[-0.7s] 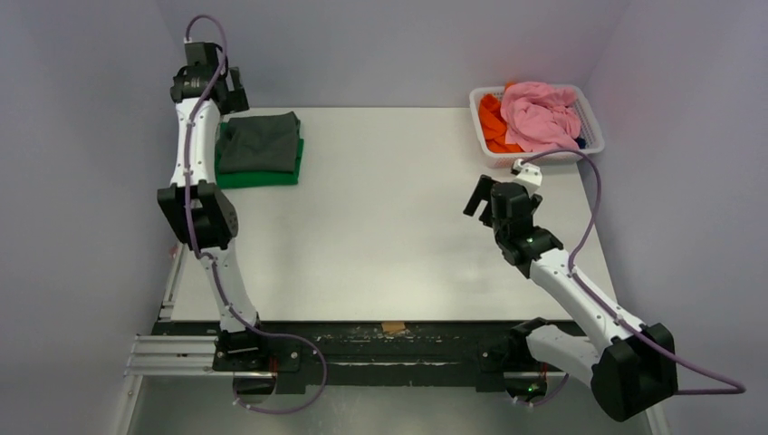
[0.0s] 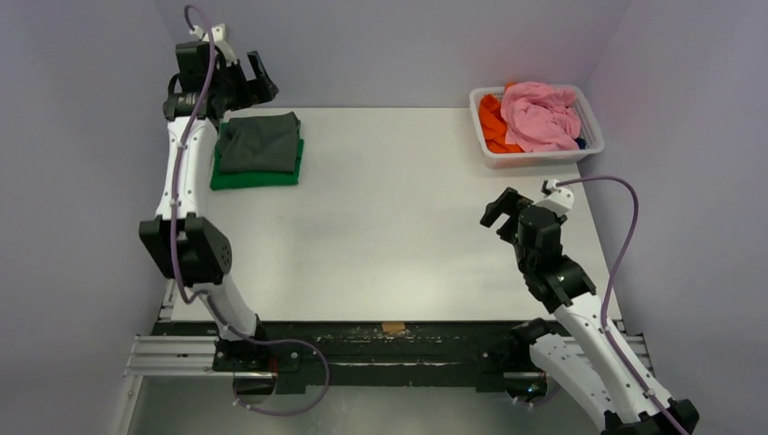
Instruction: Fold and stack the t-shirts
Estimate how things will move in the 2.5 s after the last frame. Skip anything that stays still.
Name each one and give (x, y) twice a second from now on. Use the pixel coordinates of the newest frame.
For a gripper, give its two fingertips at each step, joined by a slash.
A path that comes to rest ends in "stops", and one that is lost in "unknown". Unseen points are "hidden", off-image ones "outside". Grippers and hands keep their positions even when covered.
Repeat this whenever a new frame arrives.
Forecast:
robot's left gripper: (245, 98)/(276, 88) (250, 136)/(275, 123) (237, 148)/(258, 132) (207, 110)/(233, 92) (280, 177)/(314, 168) (275, 255)/(308, 245)
robot's right gripper: (489, 204)/(520, 219) (491, 207)/(522, 222) (494, 208)/(525, 224) (495, 209)/(526, 225) (493, 215)/(524, 231) (495, 228)/(524, 245)

